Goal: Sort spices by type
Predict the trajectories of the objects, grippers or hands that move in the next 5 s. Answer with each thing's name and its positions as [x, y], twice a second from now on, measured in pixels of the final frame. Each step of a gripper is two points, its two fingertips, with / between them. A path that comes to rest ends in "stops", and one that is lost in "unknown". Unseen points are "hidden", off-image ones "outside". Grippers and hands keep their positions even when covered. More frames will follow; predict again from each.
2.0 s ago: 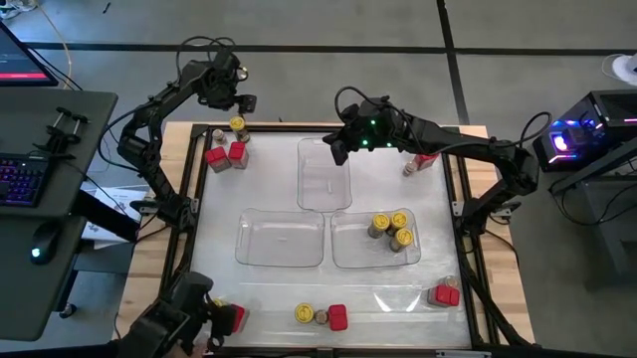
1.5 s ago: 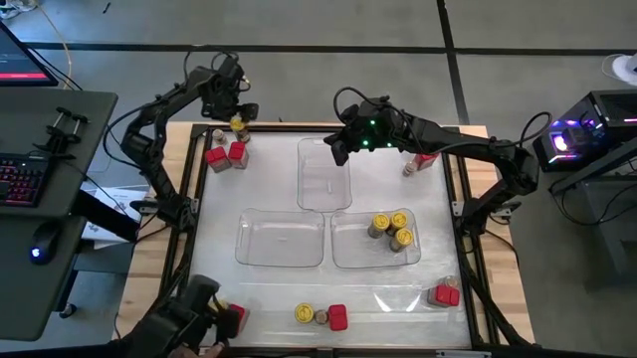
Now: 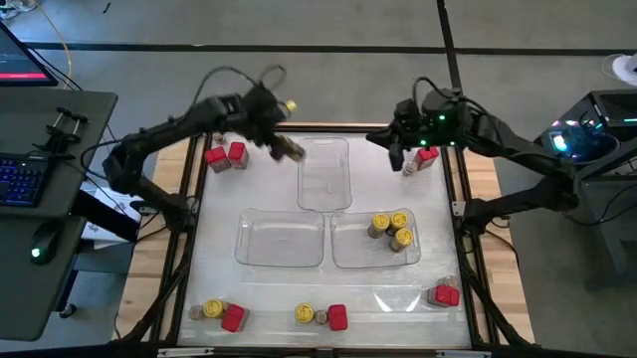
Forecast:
yellow-lidded spice jar: [287, 148] [340, 216] [353, 231] [354, 228] [347, 230] [348, 230] [349, 230] [352, 229] [357, 228] stops
robot's left gripper: [282, 144]/[289, 151] [336, 207]/[336, 220] [351, 221]/[349, 234] [353, 217]/[348, 233] [356, 210]/[350, 232] [349, 221]/[349, 224] [347, 223]/[347, 223] [353, 225]/[353, 225] [364, 224]/[364, 224] [361, 207]/[361, 207] [332, 207]/[332, 207]
robot's right gripper: [366, 138]/[366, 138] [372, 147]/[372, 147] [372, 148]/[372, 148] [370, 152]/[370, 152] [371, 154]/[371, 154] [375, 152]/[375, 152] [375, 152]/[375, 152] [375, 152]/[375, 152] [375, 152]/[375, 152] [375, 156]/[375, 156] [386, 215]/[386, 215]

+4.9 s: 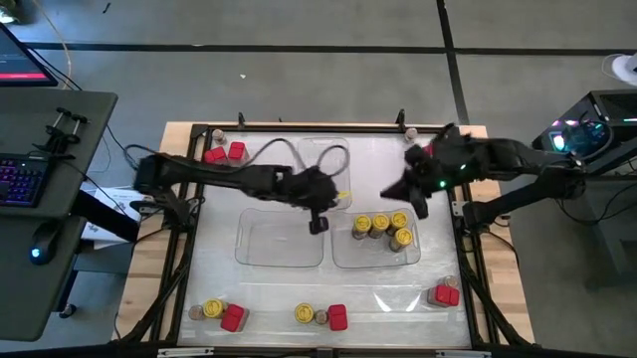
yellow-lidded spice jar: [217, 309] [217, 309] [217, 309] [217, 309] [217, 309] [217, 309] [217, 309] [217, 309] [257, 267] [326, 243] [361, 243]
robot's left gripper: [336, 205]/[336, 205] [285, 221]/[285, 221] [212, 301]/[211, 305] [205, 302]/[194, 322] [215, 295]/[210, 320] [216, 298]/[211, 322] [216, 296]/[213, 319] [216, 299]/[214, 314] [233, 252]/[235, 265] [332, 224]/[332, 238] [360, 237]/[358, 250]
robot's right gripper: [382, 199]/[382, 199] [365, 239]/[365, 239] [354, 227]/[354, 227] [345, 207]/[346, 207] [339, 222]/[339, 222] [337, 226]/[337, 226] [337, 226]/[337, 226] [338, 229]/[338, 229] [349, 220]/[349, 220] [366, 201]/[366, 201] [369, 189]/[369, 189]

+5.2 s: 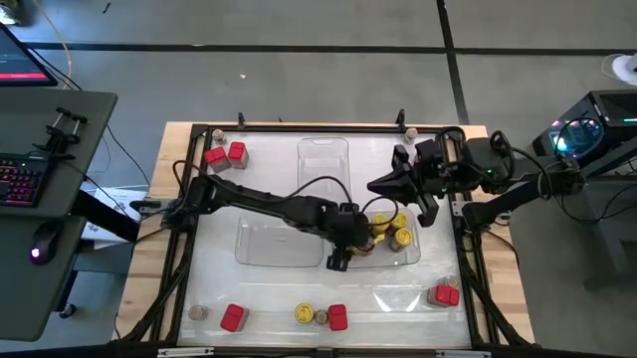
yellow-lidded spice jar: [362, 245] [357, 247] [353, 248] [353, 248] [360, 248] [374, 250] [374, 250] [374, 250] hidden hidden hidden
robot's left gripper: [359, 235]/[355, 253] [361, 230]/[357, 249] [345, 241]/[345, 243] [341, 235]/[341, 235] [349, 244]/[349, 244] [367, 243]/[367, 243] [348, 233]/[348, 233] [297, 223]/[297, 223] [282, 201]/[282, 201] stops
robot's right gripper: [369, 187]/[369, 187] [368, 186]/[368, 186] [368, 186]/[368, 186] [368, 186]/[368, 186] [368, 183]/[368, 183] [368, 178]/[368, 178] [369, 193]/[369, 193] [373, 263]/[373, 263] [372, 268]/[372, 268] [369, 251]/[369, 251] [372, 245]/[372, 245]

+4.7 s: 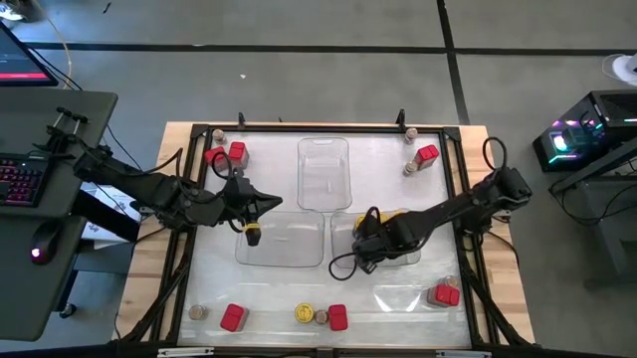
robot's left gripper: [283, 199]/[283, 199] [282, 202]/[282, 202] [282, 202]/[282, 202] [282, 201]/[282, 201] [282, 201]/[282, 201] [282, 201]/[282, 201] [282, 201]/[282, 201] [282, 201]/[282, 201] [277, 189]/[277, 189] [240, 141]/[240, 141] [259, 157]/[259, 157]
robot's right gripper: [374, 246]/[374, 246] [361, 242]/[361, 242] [355, 227]/[355, 227] [347, 223]/[347, 223] [345, 223]/[345, 223] [343, 224]/[343, 224] [343, 224]/[343, 224] [343, 224]/[343, 224] [343, 224]/[343, 224] [334, 224]/[334, 224] [333, 231]/[333, 231]

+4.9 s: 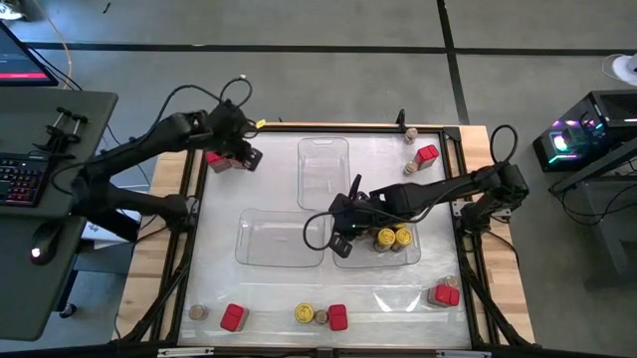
yellow-lidded spice jar: [304, 313] [304, 313] [304, 313] hidden hidden hidden hidden hidden hidden [313, 268] [353, 247]
robot's left gripper: [253, 153]/[253, 153] [277, 199]/[277, 199] [272, 281]/[271, 284] [295, 289]/[284, 310] [308, 299]/[294, 321] [314, 304]/[300, 324] [309, 305]/[294, 323] [314, 305]/[299, 323] [314, 304]/[303, 317] [317, 258]/[311, 272] [357, 239]/[353, 253]
robot's right gripper: [333, 229]/[333, 229] [333, 231]/[333, 231] [351, 233]/[351, 233] [372, 228]/[372, 228] [384, 229]/[384, 229] [386, 228]/[386, 228] [386, 228]/[386, 228] [386, 228]/[386, 228] [386, 228]/[386, 228] [385, 228]/[385, 228] [387, 200]/[387, 200]

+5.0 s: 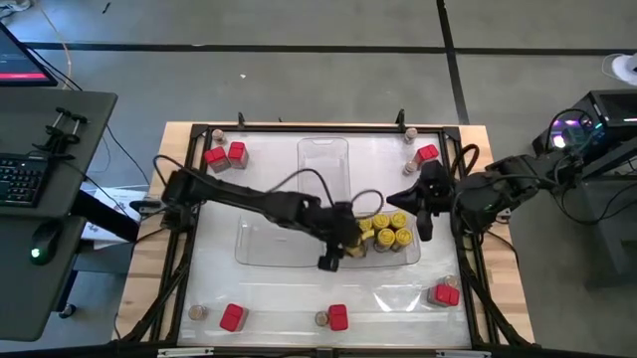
yellow-lidded spice jar: [353, 247] [359, 245] [362, 251] [366, 256] [369, 255] [369, 251] [368, 245] stops
robot's left gripper: [357, 239]/[353, 253] [363, 237]/[360, 250] [366, 236]/[361, 255] [363, 230]/[357, 249] [379, 278]/[379, 278] [370, 268]/[370, 268] [370, 260]/[370, 260] [366, 246]/[366, 246] [364, 229]/[364, 229] [350, 229]/[350, 229] [356, 231]/[356, 231]

